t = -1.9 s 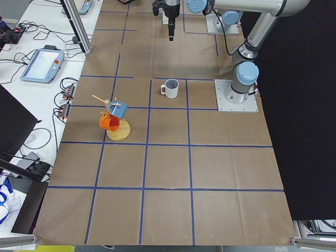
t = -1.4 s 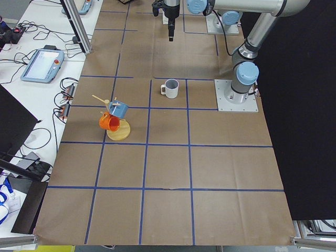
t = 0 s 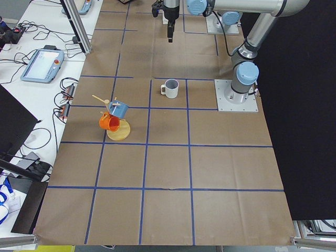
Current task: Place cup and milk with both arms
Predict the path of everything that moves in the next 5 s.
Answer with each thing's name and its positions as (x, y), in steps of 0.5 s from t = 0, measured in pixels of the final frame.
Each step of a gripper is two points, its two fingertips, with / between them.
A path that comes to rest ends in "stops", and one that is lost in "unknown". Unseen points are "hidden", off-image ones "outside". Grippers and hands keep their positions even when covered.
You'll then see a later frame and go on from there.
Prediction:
white mug: (171, 89) (171, 89) (171, 89) (171, 89) (171, 89) (171, 89) (169, 87) (166, 85) (162, 82) (146, 62) (140, 54)
robot's left gripper: (171, 43)/(172, 33) (173, 52)/(174, 42) (176, 73)/(177, 63) (176, 87)/(176, 76) (175, 92)/(175, 81) (173, 95)/(173, 84) (174, 95)/(174, 88) (173, 92)/(173, 92) (164, 83)/(164, 83) (149, 64)/(149, 63) (140, 51)/(140, 51)

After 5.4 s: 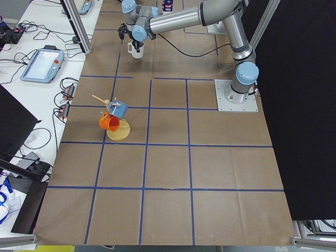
robot's left gripper: (139, 52)/(138, 52) (138, 54)/(138, 54) (138, 55)/(138, 54) (138, 57)/(138, 51) (138, 51)/(138, 41) (148, 38)/(148, 29) (163, 31)/(164, 21) (173, 30)/(174, 19) (175, 33)/(176, 22) (175, 35)/(177, 23) (176, 37)/(176, 25)
robot's right gripper: outside outside outside outside outside outside outside outside (167, 1)/outside (167, 6)/(167, 0) (169, 6)/(169, 1)

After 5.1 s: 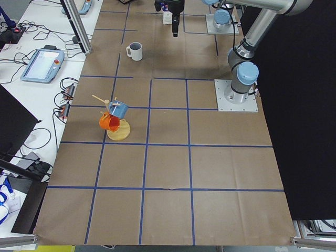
blue and white milk carton: (167, 11) (167, 10) (160, 12) (151, 17) (141, 21) (137, 27) (138, 33) (138, 38) stops
robot's right gripper: (169, 6)/(169, 0) (168, 3)/outside (165, 0)/outside outside (140, 12)/(141, 7) (137, 23)/(138, 18) (138, 27)/(139, 23) (138, 30)/(140, 25) (135, 22)/(139, 16) (145, 4)/outside outside

